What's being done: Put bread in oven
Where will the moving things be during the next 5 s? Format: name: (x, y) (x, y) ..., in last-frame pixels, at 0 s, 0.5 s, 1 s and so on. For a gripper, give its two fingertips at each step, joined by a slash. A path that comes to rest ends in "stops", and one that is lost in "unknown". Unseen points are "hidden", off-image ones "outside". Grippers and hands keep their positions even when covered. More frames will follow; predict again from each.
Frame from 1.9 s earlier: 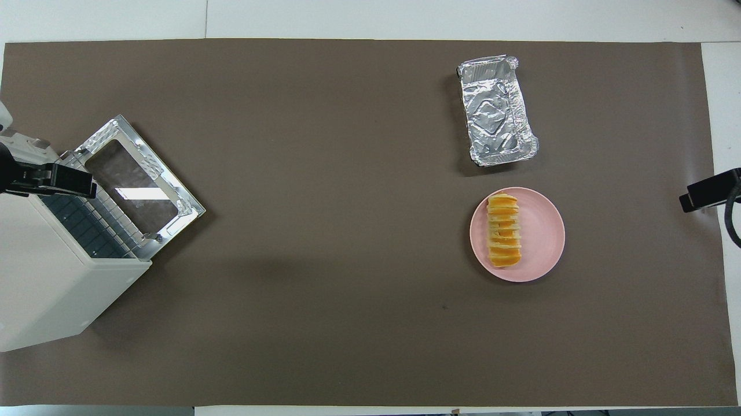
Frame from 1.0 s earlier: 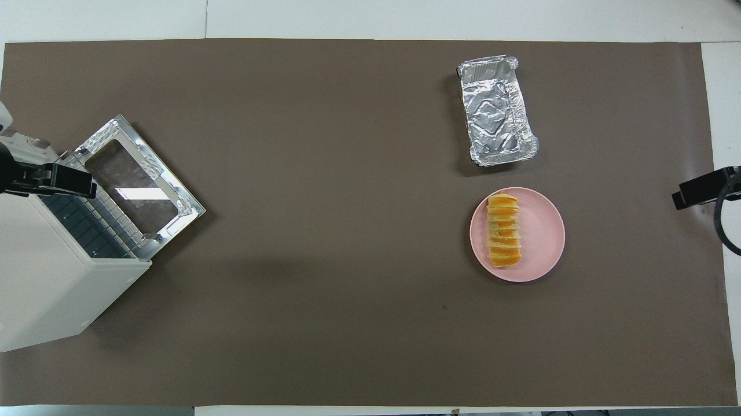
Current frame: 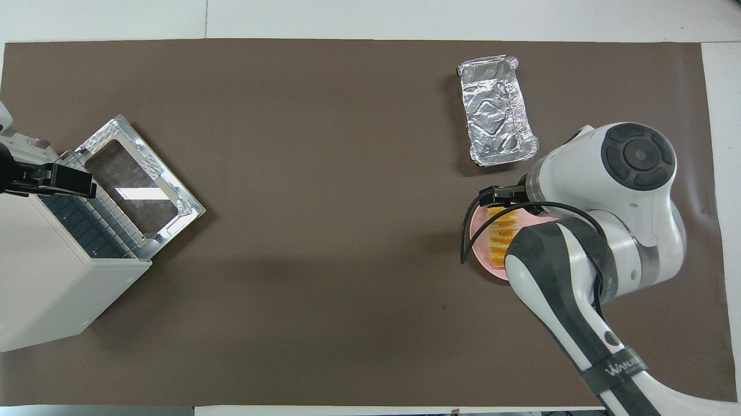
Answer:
ridged golden bread: (504, 230) (504, 230) (504, 230) (505, 230) (512, 218) (529, 188) (538, 152) (510, 122) (495, 106) (489, 111) (489, 116)
robot's right gripper: (539, 201)/(492, 202) (534, 217)/(492, 216) (531, 234)/(490, 234) (522, 230)/(493, 230) (511, 229)/(502, 228) (526, 202)/(520, 202) (540, 147)/(535, 148) (508, 113)/(503, 114) (494, 102)/(489, 103) (501, 109)/(477, 113) (536, 106)/(496, 114)

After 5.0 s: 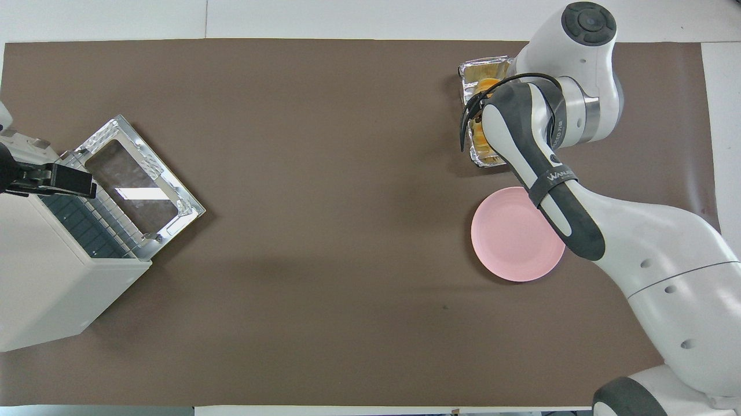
ridged golden bread: (489, 116) (489, 116) (489, 116) (492, 116) (478, 123) (415, 157) (358, 187) (327, 206) (320, 219) stops
aluminium foil tray: (493, 111) (493, 111) (493, 111) (496, 112) (481, 120) (416, 156) (357, 187) (324, 207) (318, 221) stops
robot's right gripper: (534, 107)/(494, 114) (540, 103)/(507, 111) (534, 108)/(511, 114) (521, 111)/(520, 111) (528, 118)/(527, 118) (476, 147)/(475, 148) (389, 187)/(388, 187) (362, 206)/(361, 206) (350, 223)/(347, 223) (365, 220)/(335, 218) (465, 178)/(419, 171)

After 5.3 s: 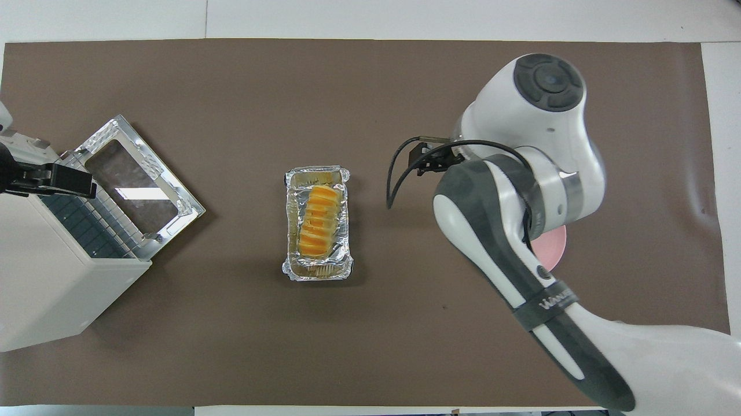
ridged golden bread: (320, 221) (320, 221) (320, 221) (320, 221) (320, 221) (320, 221) (320, 221) (320, 221) (320, 221) (310, 218) (260, 197)
aluminium foil tray: (317, 223) (317, 223) (317, 223) (317, 223) (317, 223) (317, 223) (317, 223) (317, 223) (318, 224) (307, 220) (258, 199)
robot's left gripper: (90, 189)/(28, 188) (90, 189)/(28, 188) (100, 190)/(38, 188) (203, 201)/(141, 199) (324, 202)/(271, 209) (365, 204)/(318, 212) (370, 215)/(327, 221) (371, 221)/(331, 225) (361, 224)/(340, 226) (345, 225)/(344, 225) (295, 181)/(294, 182)
robot's right gripper: (546, 160)/(498, 159) (646, 162)/(592, 172) (693, 180)/(635, 194) (703, 191)/(643, 205) (708, 192)/(648, 204) stops

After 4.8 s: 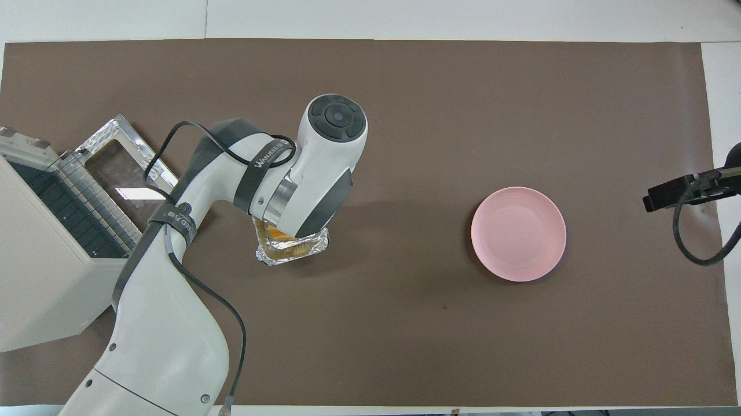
ridged golden bread: (284, 206) (210, 180) (139, 175) (106, 192) (94, 198) (80, 203) (73, 210) stops
aluminium foil tray: (281, 208) (209, 181) (136, 177) (101, 193) (88, 198) (75, 202) (66, 206) stops
robot's left gripper: (316, 199)/(315, 199) (247, 165)/(246, 165) (165, 155)/(165, 155) (136, 170)/(135, 170) (123, 175)/(123, 175) (103, 181)/(102, 181) (97, 191)/(96, 191) (98, 194)/(96, 195) (114, 183)/(81, 201) (117, 181)/(81, 201) (121, 172)/(76, 196)

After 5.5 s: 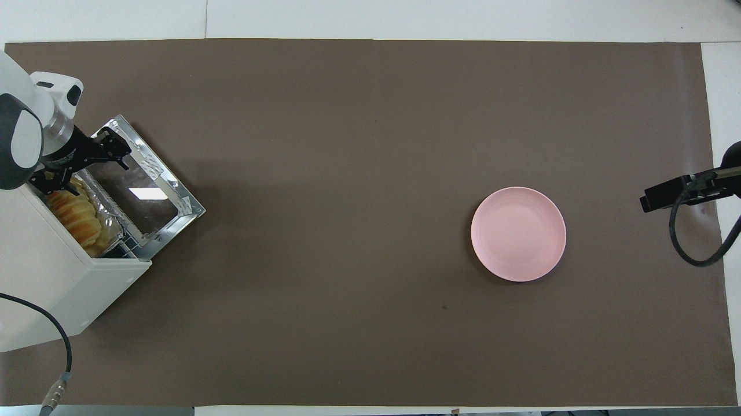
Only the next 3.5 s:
robot's left gripper: (124, 166)/(78, 189) (121, 144)/(72, 167) (59, 144)/outside (45, 164)/outside (67, 165)/(5, 181) (83, 164)/(20, 178) (95, 169)/(33, 180) (113, 174)/(52, 180)

